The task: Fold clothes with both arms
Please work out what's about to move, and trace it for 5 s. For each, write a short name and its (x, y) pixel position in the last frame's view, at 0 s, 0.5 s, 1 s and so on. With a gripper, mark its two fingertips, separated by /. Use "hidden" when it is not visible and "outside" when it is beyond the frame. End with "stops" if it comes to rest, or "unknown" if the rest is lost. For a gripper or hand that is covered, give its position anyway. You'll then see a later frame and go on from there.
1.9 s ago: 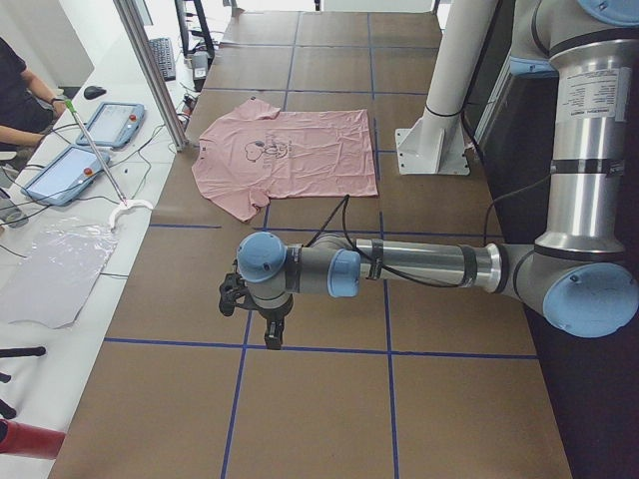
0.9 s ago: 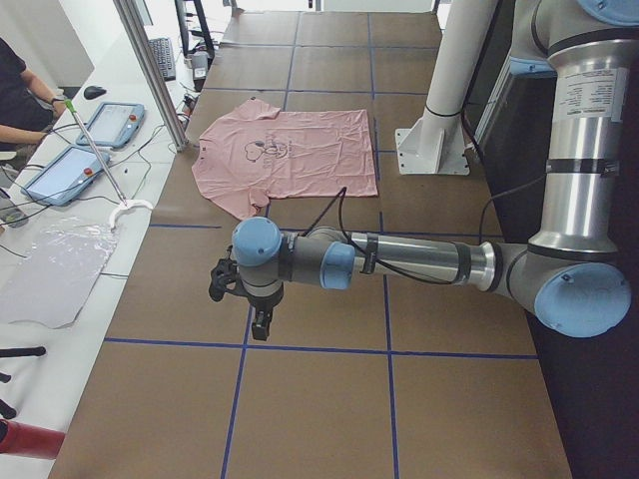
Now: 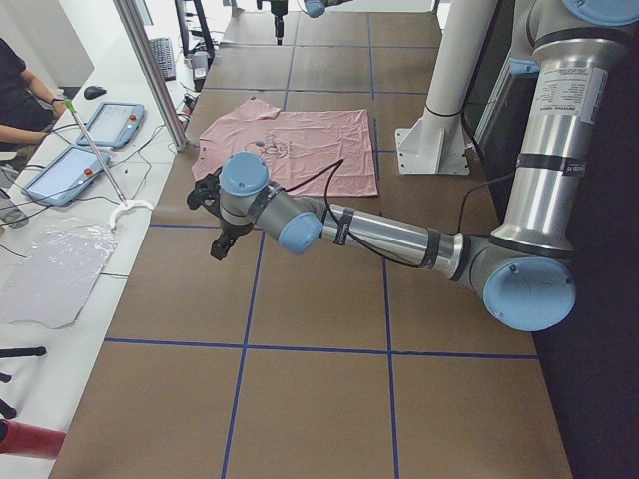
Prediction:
robot's left gripper: (223, 254)/(244, 227) (214, 240)/(235, 217) (206, 237)/(225, 213) (203, 235)/(221, 212) (204, 233)/(221, 210) stops
robot's right gripper: (281, 48)/(279, 40) (265, 65)/(263, 57) (255, 83)/(254, 75) (255, 97)/(254, 87) (254, 101)/(254, 91) (254, 104)/(254, 94) (254, 102)/(254, 99) (251, 100)/(251, 100) (249, 101)/(249, 100) (240, 119)/(240, 118) (240, 131)/(240, 126)

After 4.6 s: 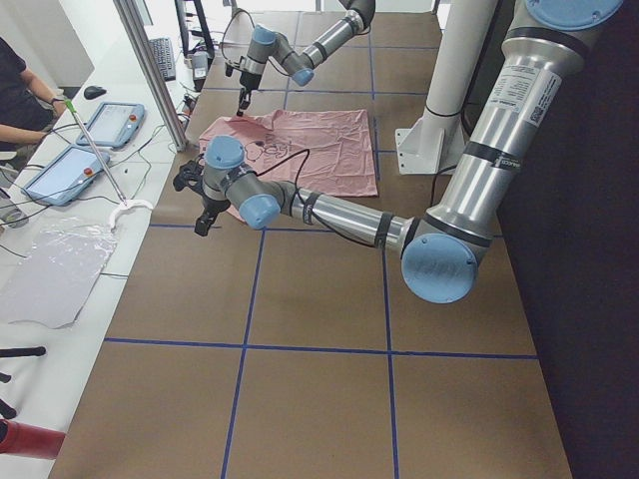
robot's left gripper: (205, 233)/(221, 211) (209, 231)/(224, 208) (219, 218)/(229, 196) (236, 219)/(240, 198) (243, 227)/(246, 208) (245, 225)/(246, 211) (245, 216)/(246, 216) (244, 185)/(244, 185) (243, 159)/(243, 159) (245, 158)/(245, 156) (251, 157)/(251, 141)
robot's right gripper: (239, 123)/(239, 122) (241, 132)/(240, 126) (245, 127)/(246, 116) (255, 91)/(257, 83) (259, 79)/(260, 71) (260, 79)/(260, 71) (261, 81)/(261, 73) (262, 82)/(262, 73) (264, 81)/(264, 73) (265, 81)/(266, 73) (272, 82)/(272, 74)

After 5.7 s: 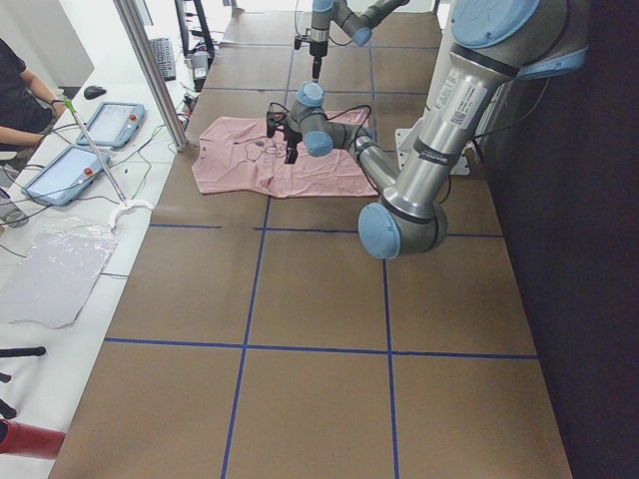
robot's left gripper: (287, 163)/(287, 142) (313, 169)/(312, 148) (314, 170)/(314, 149) (314, 170)/(314, 149) (314, 171)/(314, 150) (314, 171)/(314, 150) (317, 172)/(316, 151) (352, 177)/(347, 158) (368, 186)/(361, 169) (372, 196)/(365, 180) (374, 202)/(367, 186)
robot's right gripper: (316, 88)/(318, 80) (348, 101)/(349, 92) (362, 111)/(362, 100) (366, 114)/(365, 104) (366, 115)/(366, 106) (366, 114)/(366, 111) (365, 112)/(365, 112) stops

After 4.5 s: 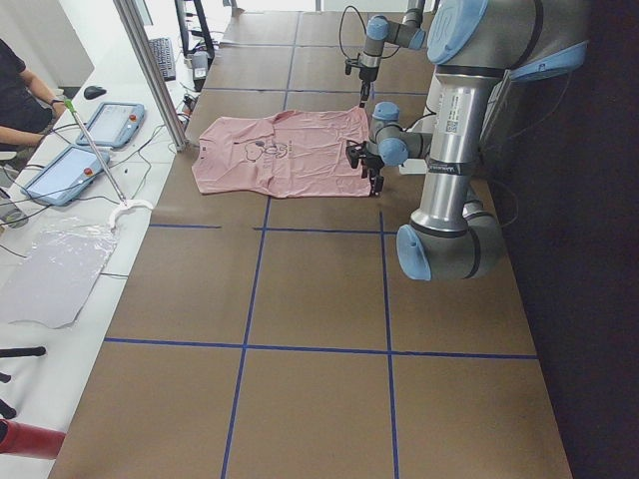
pink t-shirt: (284, 154) (284, 154) (284, 154) (284, 154) (284, 153) (287, 151) (302, 146) (303, 146) (303, 146) (297, 147) (291, 148)
robot's left gripper: (371, 195)/(364, 179) (374, 202)/(367, 185) (376, 201)/(370, 186) (373, 195)/(372, 192) (373, 189)/(373, 188) (376, 175)/(376, 175) (390, 158)/(390, 158) (399, 151)/(399, 151) (369, 147)/(369, 147) (330, 147)/(330, 147) (286, 154)/(286, 154)
robot's right gripper: (362, 108)/(362, 108) (362, 108)/(362, 108) (362, 108)/(362, 108) (362, 108)/(362, 107) (361, 104)/(361, 104) (364, 98)/(364, 98) (388, 86)/(388, 86) (391, 84)/(391, 84) (354, 89)/(354, 89) (314, 85)/(314, 84) (290, 89)/(290, 89)

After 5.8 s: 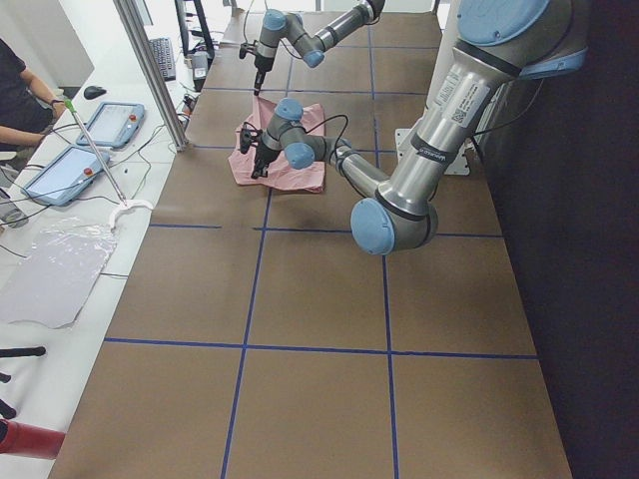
robot's left gripper: (255, 177)/(255, 177) (249, 183)/(248, 183) (245, 184)/(245, 184) (244, 177)/(244, 176) (244, 179)/(244, 171) (245, 180)/(245, 161) (247, 174)/(247, 155) stops
robot's right gripper: (258, 97)/(258, 96) (251, 95)/(251, 95) (251, 95)/(251, 95) (250, 96)/(250, 96) (250, 99)/(252, 93) (266, 97)/(270, 88) (298, 100)/(302, 92) (311, 112)/(315, 102) (314, 114)/(317, 104) (315, 113)/(316, 109) (320, 107)/(320, 107)

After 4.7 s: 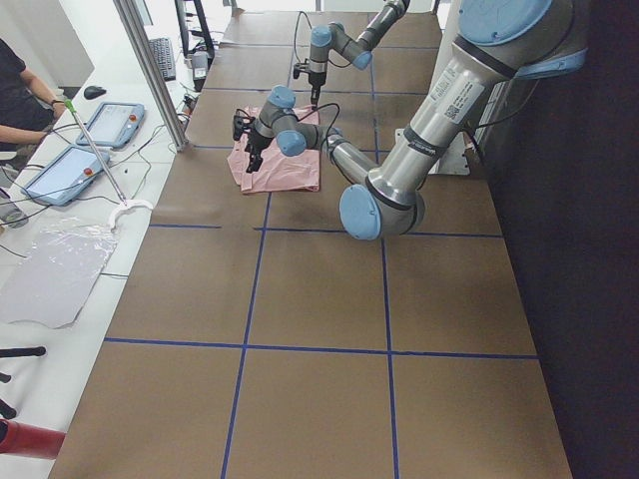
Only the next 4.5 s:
pink t-shirt: (277, 149) (294, 140) (311, 131) (320, 127) (323, 126) (326, 126) stops
robot's left gripper: (249, 172)/(248, 153) (249, 171)/(248, 152) (253, 171)/(252, 151) (261, 169)/(260, 149) (301, 166)/(296, 147) (331, 171)/(322, 156) (334, 174)/(325, 160) (337, 174)/(329, 161) (339, 173)/(334, 165) (339, 169)/(338, 167)
robot's right gripper: (316, 111)/(316, 111) (333, 102)/(333, 101) (376, 102)/(376, 101) (397, 105)/(396, 101) (384, 100)/(383, 92) (363, 93)/(363, 87) (357, 90)/(358, 84) stops

